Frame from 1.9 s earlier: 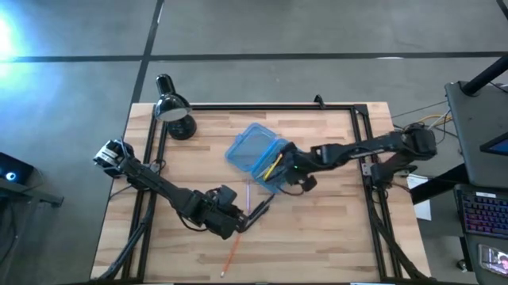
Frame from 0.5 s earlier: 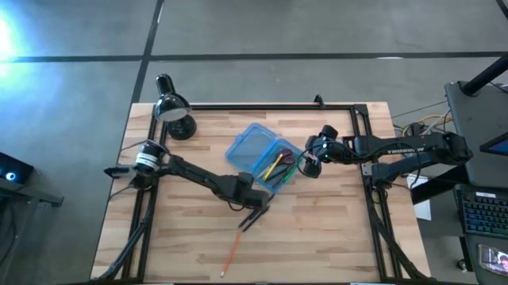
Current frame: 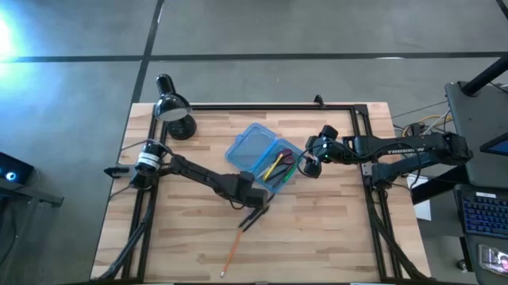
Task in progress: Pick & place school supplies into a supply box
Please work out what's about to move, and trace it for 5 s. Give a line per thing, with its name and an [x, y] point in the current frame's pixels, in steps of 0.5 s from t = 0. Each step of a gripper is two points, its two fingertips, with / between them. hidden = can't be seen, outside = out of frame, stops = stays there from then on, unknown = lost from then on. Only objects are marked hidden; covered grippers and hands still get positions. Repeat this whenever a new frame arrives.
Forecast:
lavender pen: hidden hidden [263, 167] [271, 166] hidden hidden hidden [275, 167] stops
orange pencil: [231, 253] [231, 253] [231, 253] [231, 253] [231, 253] [231, 253] [231, 253] [231, 253] [230, 253] [224, 248] [223, 241]
robot's left gripper: [244, 194]/[248, 195] [242, 194]/[242, 194] [264, 163]/[264, 163] [277, 162]/[278, 163] [270, 162]/[275, 166] [247, 200]/[253, 205] [234, 230]/[241, 234] [231, 239]/[238, 242] [230, 237]/[233, 239] [230, 231]/[230, 231] [231, 237]/[231, 237]
robot's right gripper: [302, 156]/[308, 143] [312, 143]/[319, 134] [317, 154]/[322, 146] [317, 153]/[322, 145] [315, 157]/[319, 149] [312, 168]/[313, 159] [299, 169]/[301, 160] [297, 167]/[300, 158] [297, 166]/[300, 157] [296, 165]/[300, 156] [292, 183]/[294, 174]

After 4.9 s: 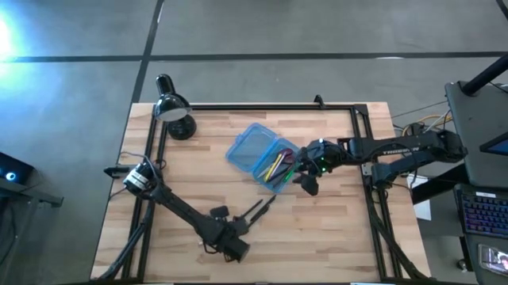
orange pencil: [223, 241] hidden hidden hidden hidden hidden hidden hidden hidden [263, 237] [263, 237]
robot's left gripper: [231, 234]/[231, 234] [241, 239]/[241, 239] [226, 248]/[227, 250] [225, 243]/[226, 251] [228, 241]/[228, 246] [244, 236]/[244, 236] [265, 228]/[265, 228] [267, 233]/[267, 233] [264, 235]/[265, 239] [240, 245]/[242, 248] [236, 243]/[239, 247]
robot's right gripper: [293, 182]/[294, 173] [300, 195]/[303, 187] [301, 201]/[305, 194] [301, 201]/[305, 194] [301, 201]/[305, 193] [303, 194]/[308, 186] [313, 195]/[317, 187] [312, 205]/[315, 198] [303, 222]/[305, 216] [298, 231]/[298, 229] [288, 234]/[288, 234]

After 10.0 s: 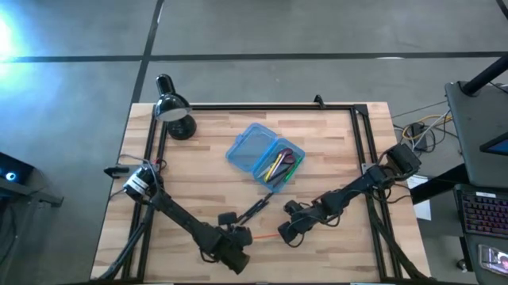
orange pencil: [263, 237] [264, 235] [266, 211] [273, 181] [275, 167] [279, 168] [284, 170] stops
robot's left gripper: [242, 238]/[242, 239] [244, 239]/[244, 239] [248, 233]/[249, 233] [263, 190]/[264, 190] [265, 176]/[265, 176] [268, 174]/[269, 175] [263, 175]/[267, 179] [254, 208]/[256, 213] [245, 212]/[248, 217] stops
robot's right gripper: [282, 235]/[283, 234] [280, 232]/[281, 231] [295, 195]/[296, 194] [312, 179]/[313, 179] [315, 179]/[316, 177] [318, 175]/[319, 174] [318, 170]/[320, 168] [313, 175]/[315, 172] [309, 180]/[311, 176] [302, 183]/[303, 181] [298, 186]/[300, 184]

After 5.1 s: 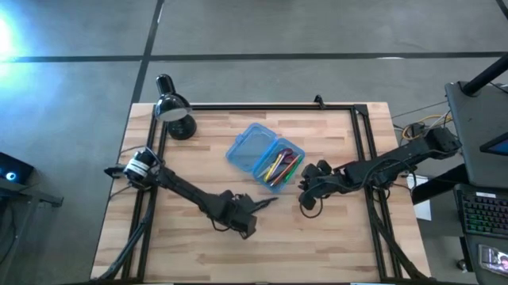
black pen: [249, 210] [251, 212] [248, 210] [248, 210] [249, 211] [249, 211] [250, 211] [252, 207] [260, 186] [269, 166] [268, 166]
robot's left gripper: [242, 212]/[245, 216] [246, 218]/[248, 220] [243, 214]/[244, 216] [237, 207]/[240, 211] [241, 208]/[244, 213] [240, 210]/[243, 215] [241, 210]/[241, 212] [246, 209]/[246, 210] [266, 179]/[267, 179] [269, 163]/[270, 163] [267, 165]/[269, 166]
robot's right gripper: [298, 186]/[300, 184] [298, 187]/[300, 184] [298, 187]/[300, 184] [298, 187]/[300, 184] [298, 187]/[300, 184] [299, 187]/[300, 184] [299, 187]/[301, 184] [301, 174]/[303, 172] [307, 166]/[309, 164] [309, 169]/[311, 167] [310, 171]/[312, 169]

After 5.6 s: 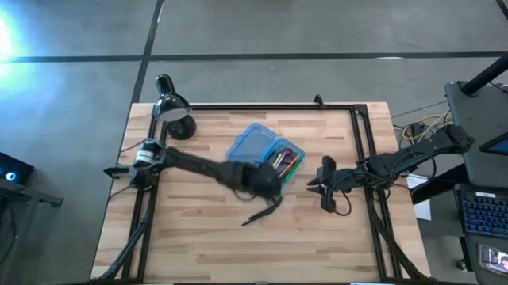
black pen: [265, 211] [265, 212] [265, 212] [265, 211] [267, 205] [269, 199] [271, 190] [274, 170] [275, 165] stops
robot's left gripper: [268, 184]/[272, 188] [254, 214]/[259, 217] [246, 226]/[251, 228] [242, 228]/[247, 230] [241, 225]/[246, 227] [242, 223]/[246, 225] [243, 220]/[247, 222] [245, 217]/[250, 219] [246, 218]/[250, 221] [251, 217]/[254, 222] [254, 215]/[256, 220]
robot's right gripper: [307, 189]/[307, 185] [300, 214]/[299, 209] [284, 218]/[279, 207] [276, 209]/[272, 200] [281, 208]/[279, 203] [282, 207]/[281, 206] [287, 182]/[286, 181] [289, 160]/[289, 159] [288, 163]/[286, 157] [297, 161]/[296, 149] [302, 168]/[303, 156]

